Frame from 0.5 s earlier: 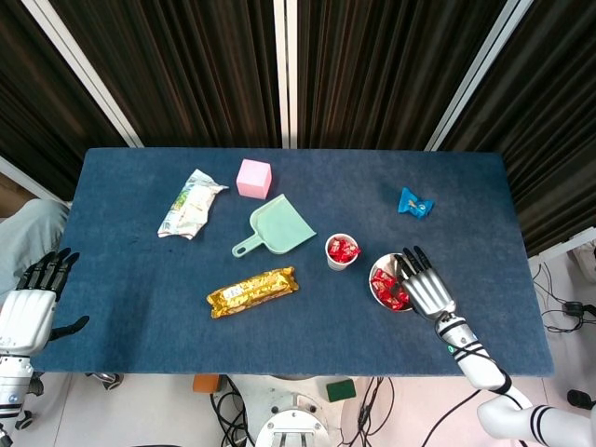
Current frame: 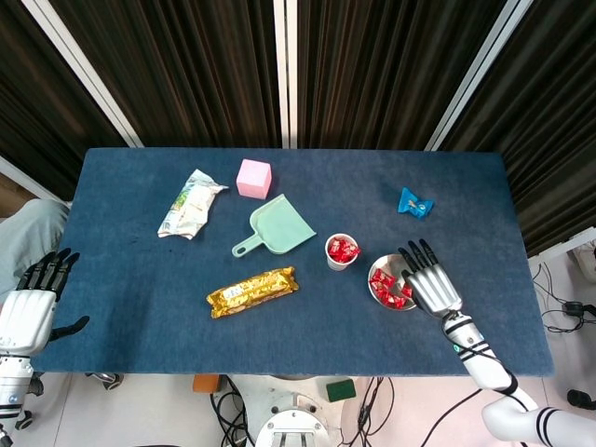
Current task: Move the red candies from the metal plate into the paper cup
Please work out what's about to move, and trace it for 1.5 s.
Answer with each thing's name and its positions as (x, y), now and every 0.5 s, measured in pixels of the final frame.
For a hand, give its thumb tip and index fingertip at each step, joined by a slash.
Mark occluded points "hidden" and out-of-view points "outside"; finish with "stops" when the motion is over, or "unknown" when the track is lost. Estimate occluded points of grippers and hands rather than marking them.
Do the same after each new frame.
red wrapped candy: (407, 291) (382, 255) (349, 245) (344, 247)
right robot hand: (403, 274)/(400, 249) (379, 239)/(373, 208) (341, 227)/(337, 200) (335, 227)/(331, 203)

